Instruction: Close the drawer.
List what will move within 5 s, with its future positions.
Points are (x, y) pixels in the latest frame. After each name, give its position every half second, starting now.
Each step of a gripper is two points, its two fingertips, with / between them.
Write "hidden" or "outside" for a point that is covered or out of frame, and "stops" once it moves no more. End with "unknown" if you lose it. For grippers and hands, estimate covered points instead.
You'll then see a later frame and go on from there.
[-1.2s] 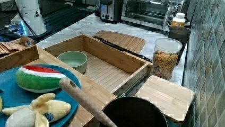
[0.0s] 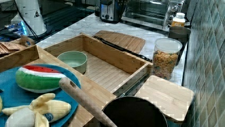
wooden drawer with black handle: (96, 65) (96, 65) (96, 65) (96, 65) (96, 65) (93, 66) (90, 68) (83, 72) (66, 83) (56, 89) (52, 92)
light green bowl: (72, 63) (72, 63) (72, 63) (72, 63) (72, 63) (69, 64) (65, 66) (62, 67) hidden hidden hidden
black robot gripper: outside outside (130, 28)/(133, 29) (128, 37)/(130, 38) (126, 46)/(128, 47) (121, 50)/(124, 51) (115, 51)/(118, 52) (107, 54)/(110, 55) (92, 64)/(95, 65) (84, 69)/(87, 71) (80, 72)/(83, 73)

